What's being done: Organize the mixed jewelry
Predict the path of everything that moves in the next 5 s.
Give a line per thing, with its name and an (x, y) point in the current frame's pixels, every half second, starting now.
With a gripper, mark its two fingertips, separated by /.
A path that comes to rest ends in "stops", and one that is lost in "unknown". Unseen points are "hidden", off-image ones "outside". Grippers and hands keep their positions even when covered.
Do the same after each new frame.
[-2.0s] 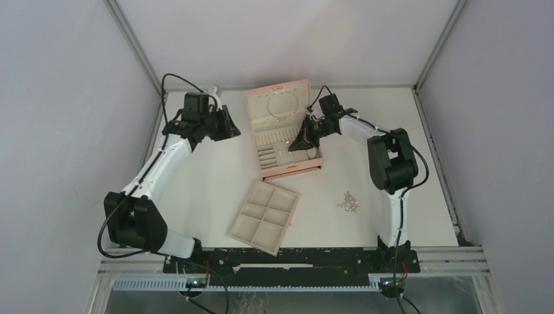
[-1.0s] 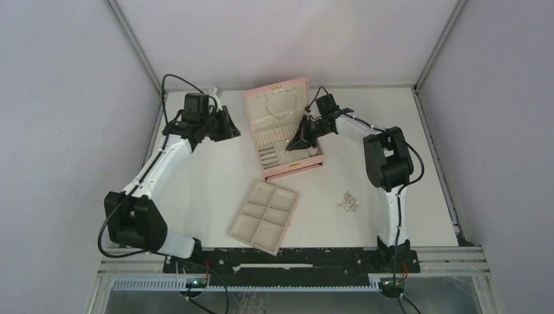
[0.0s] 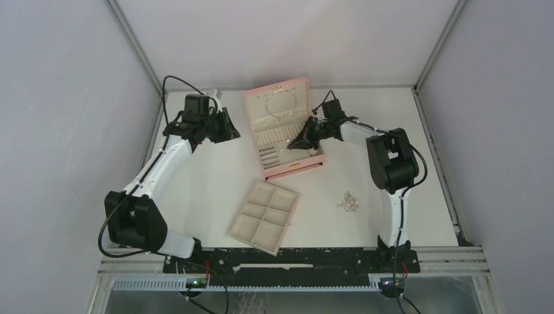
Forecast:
small silver earring: (284, 150) (284, 150) (284, 150) (284, 150) (284, 150) hidden hidden hidden (286, 153) (294, 142) hidden

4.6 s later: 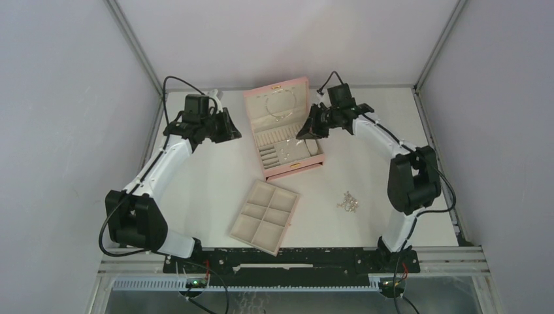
small silver earring: (296, 139) hidden hidden hidden hidden hidden hidden (306, 151) (303, 149) stops
robot's left gripper: (237, 136)/(240, 135) (237, 139)/(241, 138) (238, 139)/(241, 138) (238, 139)/(241, 138) (238, 139)/(241, 138) (238, 139)/(241, 138) (262, 140)/(266, 139) (290, 145)/(295, 145) (294, 152)/(298, 152) stops
robot's right gripper: (297, 137)/(297, 137) (286, 151)/(289, 152) (288, 148)/(291, 149) (288, 153)/(289, 153) (289, 152)/(289, 152) (301, 146)/(301, 146) (329, 146)/(329, 146) (308, 149)/(308, 149) (305, 147)/(305, 147) stops

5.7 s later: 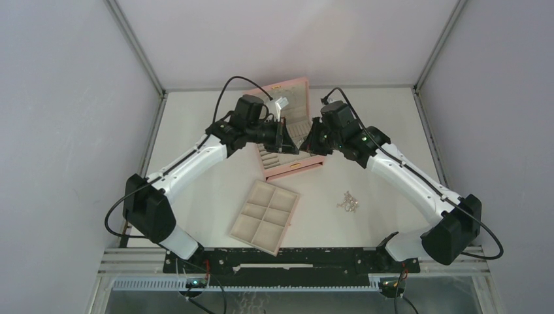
small silver earring: (299, 151) (297, 152) (292, 148) (292, 146) (291, 146) (290, 145) (290, 145) (289, 144) (289, 143) (288, 141) (288, 134)
robot's left gripper: (299, 152)/(299, 152) (296, 150)/(296, 150) (291, 145)/(291, 145) (290, 143)/(290, 143) (289, 143)/(289, 143) (289, 142)/(289, 142) (288, 142)/(288, 142) (288, 142)/(288, 142) (288, 142)/(288, 142) (287, 140)/(287, 140) (246, 116)/(249, 115)
robot's right gripper: (301, 148)/(301, 148) (304, 139)/(312, 141) (308, 144)/(314, 142) (297, 145)/(298, 141) (291, 148)/(291, 145) (289, 147)/(289, 145) (290, 145)/(290, 144) (290, 142)/(290, 141) (290, 141)/(290, 140) (290, 140)/(290, 140) (290, 122)/(290, 122)

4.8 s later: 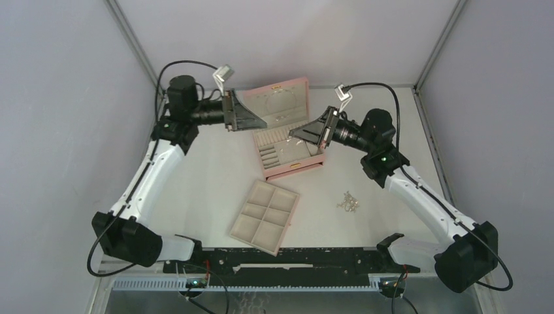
small silver earring: (288, 134) hidden (286, 150) (288, 152) (287, 156) (287, 157) (285, 159) (286, 162) (284, 162) (283, 159) (287, 155)
robot's left gripper: (265, 124)/(267, 124) (232, 134)/(238, 130) (228, 138)/(234, 135) stops
robot's right gripper: (290, 131)/(290, 131) (278, 122)/(278, 122) (286, 148)/(286, 148) (290, 149)/(290, 149) (288, 154)/(288, 154) (288, 155)/(288, 155) (285, 157)/(285, 157) (288, 159)/(288, 159) (286, 161)/(286, 161) (284, 157)/(284, 157) (290, 152)/(290, 152)

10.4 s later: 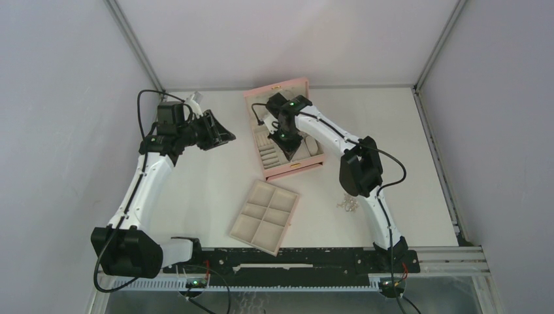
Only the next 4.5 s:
robot's left gripper: (228, 140)/(234, 137) (228, 140)/(234, 137) (228, 140)/(234, 137) (228, 140)/(235, 137) (229, 141)/(235, 137) (229, 141)/(235, 138) (229, 141)/(235, 138) (229, 141)/(235, 138) (229, 141)/(235, 138) (251, 158)/(259, 158)
robot's right gripper: (289, 158)/(289, 158) (288, 159)/(288, 159) (286, 160)/(289, 156) (283, 156)/(288, 152) (289, 148)/(289, 148) (286, 154)/(286, 154) (288, 155)/(288, 155) (289, 156)/(289, 156) (289, 149)/(292, 148) (341, 167)/(346, 168)

